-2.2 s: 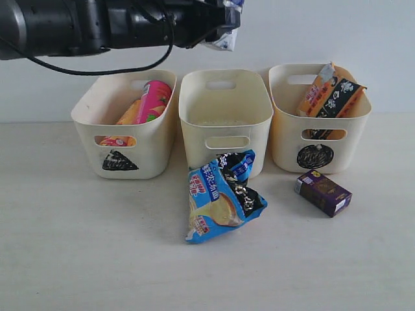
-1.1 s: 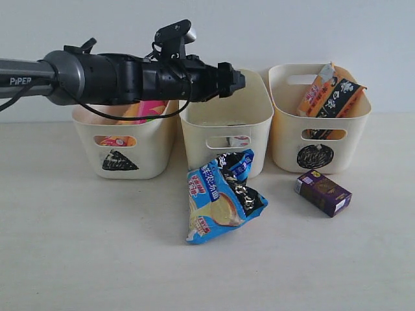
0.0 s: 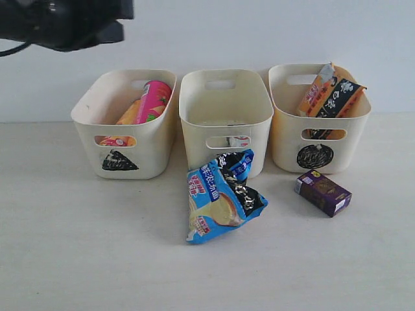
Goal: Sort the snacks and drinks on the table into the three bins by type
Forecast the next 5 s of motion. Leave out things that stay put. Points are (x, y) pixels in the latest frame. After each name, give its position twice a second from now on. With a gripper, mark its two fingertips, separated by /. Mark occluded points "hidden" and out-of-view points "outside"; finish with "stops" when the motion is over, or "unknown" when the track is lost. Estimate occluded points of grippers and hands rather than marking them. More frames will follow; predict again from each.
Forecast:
purple drink carton: (324, 193) (324, 193) (324, 193) (324, 193) (324, 193) (324, 193) (324, 193) (324, 195) (320, 160) (296, 84) (258, 59)
robot's left gripper: (114, 33)/(116, 32) outside outside outside stops
robot's right gripper: outside outside outside outside (367, 156)/(367, 156) (314, 176)/(354, 159) (307, 195)/(341, 176) (312, 207)/(334, 195) (308, 169)/(326, 162) (286, 104)/(306, 102) (242, 49)/(262, 43)

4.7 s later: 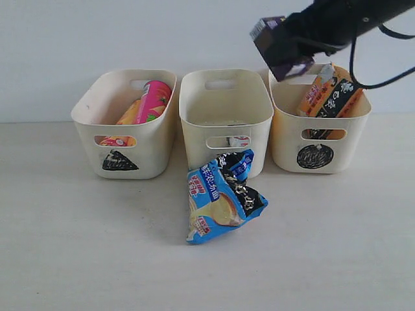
purple drink carton: (282, 49) (242, 65) (218, 90) (217, 126) (216, 141) stops
robot's right gripper: (264, 61)/(284, 57) (234, 69)/(253, 63) (211, 99)/(228, 92) (208, 87)/(229, 78) (230, 90)/(230, 90) (268, 153)/(268, 153) (303, 170)/(303, 170) (307, 197)/(307, 197) (279, 166)/(311, 183) (230, 183)/(267, 194) (195, 200)/(231, 216)

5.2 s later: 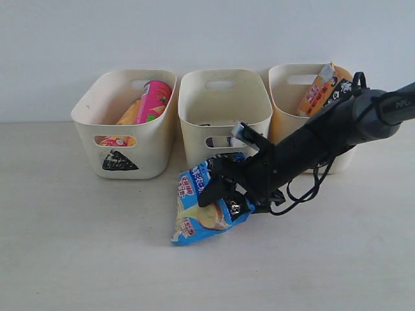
blue chip bag: (213, 199) (242, 187) (306, 93) (370, 41) (382, 48) (351, 76) (320, 103) (314, 109) stops
orange and black snack bag: (329, 104) (329, 104) (329, 104) (329, 104) (331, 104) (336, 104) (342, 104) stops
robot's right gripper: (201, 206)/(229, 217) (239, 196)/(248, 200) (297, 93)/(304, 97) (378, 37)/(391, 36) (376, 51)/(388, 50) (327, 90)/(336, 89) (312, 88)/(350, 84) outside outside outside outside

